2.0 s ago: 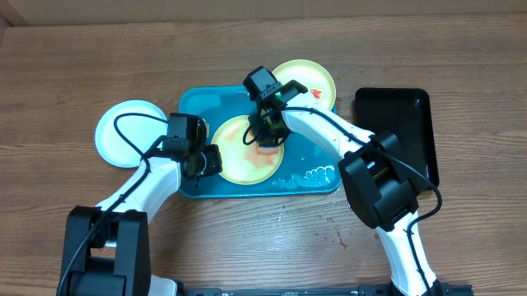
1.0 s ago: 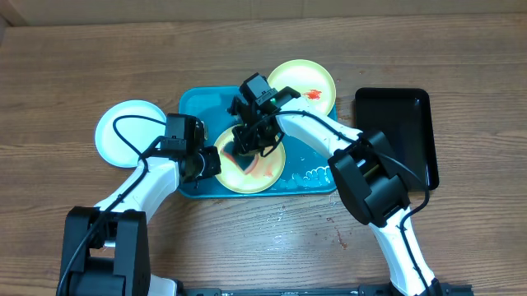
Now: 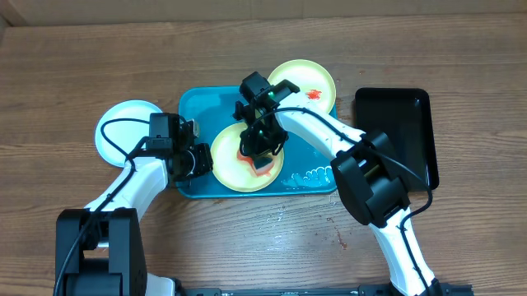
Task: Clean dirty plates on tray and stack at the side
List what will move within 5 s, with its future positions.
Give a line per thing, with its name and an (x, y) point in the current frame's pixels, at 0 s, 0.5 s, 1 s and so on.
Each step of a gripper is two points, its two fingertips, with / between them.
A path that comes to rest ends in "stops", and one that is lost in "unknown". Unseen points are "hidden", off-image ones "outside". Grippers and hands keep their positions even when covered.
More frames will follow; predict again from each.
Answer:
yellow plate: (247, 157) (242, 157) (234, 158) (232, 155) (228, 148) (227, 144) (226, 144) (228, 148) (231, 152) (233, 155) (235, 158)
pink and dark sponge: (257, 161) (249, 166) (239, 176) (237, 175) (239, 164) (248, 141) (237, 128) (231, 132) (228, 139) (225, 146) (232, 148)
robot's left gripper: (209, 162)/(209, 162) (199, 160)/(199, 160) (196, 160)/(197, 160) (195, 160)/(195, 160) (194, 160)/(195, 160) (193, 160)/(193, 160) (194, 160)/(194, 160) (195, 162)/(195, 162) stops
robot's right gripper: (256, 156)/(256, 156) (248, 164)/(248, 164) (241, 179)/(242, 179) (239, 180)/(239, 180) (244, 162)/(244, 162) (247, 131)/(247, 131) (235, 119)/(236, 119) (233, 143)/(233, 143) (232, 143)/(233, 142) (220, 141)/(220, 141) (231, 144)/(231, 144)

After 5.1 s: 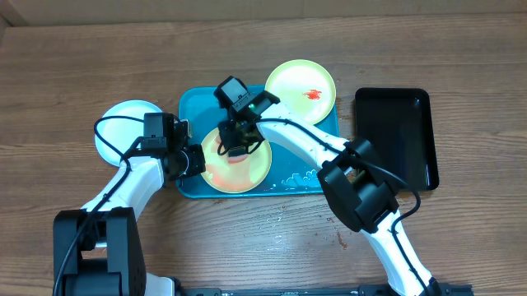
yellow plate: (236, 159) (236, 157) (236, 158) (237, 159) (238, 159) (239, 158) (242, 157) (246, 155) (246, 157) (240, 155) (224, 138)
pink and dark sponge: (234, 149) (258, 143) (258, 146) (258, 148) (258, 149) (251, 157) (247, 165) (262, 143) (250, 144) (257, 148) (293, 105)
robot's left gripper: (199, 163)/(199, 163) (200, 163)/(200, 163) (197, 164)/(203, 162) (199, 168)/(208, 164) (205, 166)/(206, 166) (205, 165)/(205, 165) (210, 165)/(210, 165) (211, 165)/(211, 165) (211, 165)/(211, 165) (205, 169)/(206, 169) (186, 133)/(186, 133)
robot's right gripper: (238, 141)/(238, 141) (258, 135)/(258, 135) (256, 143)/(256, 143) (256, 143)/(256, 143) (257, 143)/(257, 143) (241, 157)/(241, 157) (246, 166)/(246, 166) (263, 128)/(263, 128) (241, 141)/(241, 140) (247, 139)/(247, 139) (295, 95)/(295, 95)

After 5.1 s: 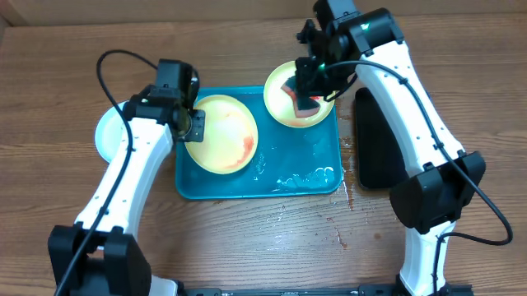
yellow plate: (221, 134) (222, 118) (214, 110) (213, 107) (207, 119) (141, 115) (124, 124) (129, 132) stops
robot's left gripper: (185, 126)/(185, 127) (193, 111)/(193, 111) (190, 102)/(190, 102) (190, 102)/(190, 102) (177, 116)/(177, 116) (103, 131)/(103, 131) (91, 146)/(91, 145) (99, 156)/(106, 149) (117, 123)/(133, 113) (236, 96)/(257, 92) (265, 113)/(280, 106)

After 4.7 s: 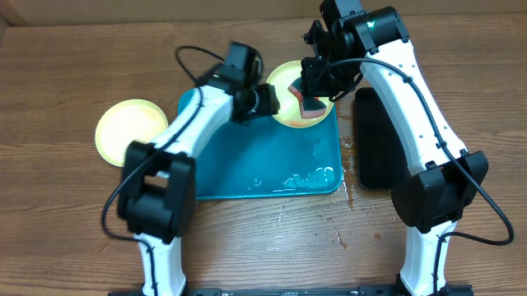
yellow plate: (300, 94) (300, 94) (280, 107) (263, 127) (260, 142) (260, 142) (260, 143) (267, 141) (267, 139) (265, 139) (260, 144)
pink and dark sponge: (307, 98) (307, 98) (307, 98) (299, 106) (286, 128) (286, 142) (263, 153) (269, 155) (278, 142) (276, 140) (256, 156)
robot's left gripper: (259, 110)/(278, 105) (268, 110)/(276, 105) (265, 109)/(265, 109) (226, 140)/(227, 140) (227, 142)/(228, 142) (228, 143)/(228, 143) (227, 142)/(228, 142) (232, 141)/(233, 141) (233, 141)/(233, 141) (232, 142)/(232, 142) (227, 142)/(227, 142)
robot's right gripper: (306, 95)/(306, 95) (306, 95)/(306, 95) (306, 95)/(306, 95) (297, 100)/(298, 100) (283, 123)/(283, 123) (284, 138)/(284, 138) (255, 151)/(256, 151) (271, 149)/(271, 149) (280, 132)/(280, 132) (283, 134)/(283, 134) (261, 147)/(261, 147)

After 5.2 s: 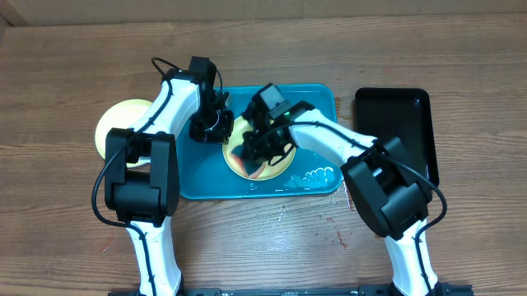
pink and dark sponge: (249, 162) (271, 152) (286, 143) (272, 134) (266, 139) (276, 141) (287, 139) (278, 134) (259, 152) (270, 155) (284, 136)
robot's right gripper: (244, 161)/(244, 161) (265, 156)/(266, 156) (296, 132)/(296, 132) (267, 128)/(267, 128) (257, 139)/(257, 139) (273, 147)/(273, 147) (290, 132)/(290, 132) (273, 129)/(274, 129) (254, 152)/(254, 152) (268, 158)/(268, 158) (291, 129)/(291, 129)

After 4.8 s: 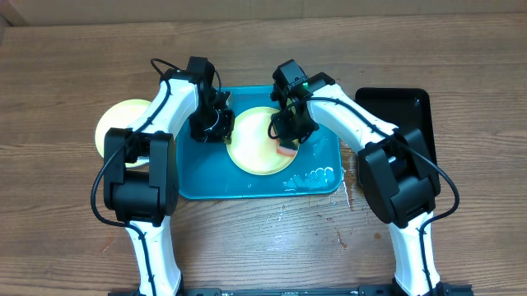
yellow plate: (263, 141) (260, 136) (258, 144) (256, 152) (260, 149) (260, 145) (245, 128) (230, 116) (221, 106) (212, 93) (204, 79)
pink and dark sponge: (286, 142) (282, 127) (271, 141) (261, 155) (280, 144) (304, 120) (322, 108) (327, 108) stops
robot's left gripper: (228, 141)/(228, 141) (227, 141)/(227, 141) (224, 141)/(224, 141) (225, 143)/(225, 143) (228, 142)/(228, 142) (228, 142)/(228, 142) (208, 116)/(208, 116) (198, 110)/(198, 110) (194, 96)/(194, 96) (175, 84)/(175, 84) (172, 78)/(172, 78)
robot's right gripper: (287, 137)/(287, 137) (279, 122)/(279, 122) (261, 129)/(261, 129) (259, 156)/(259, 156) (275, 143)/(275, 143) (294, 110)/(294, 110) (324, 103)/(324, 103) stops

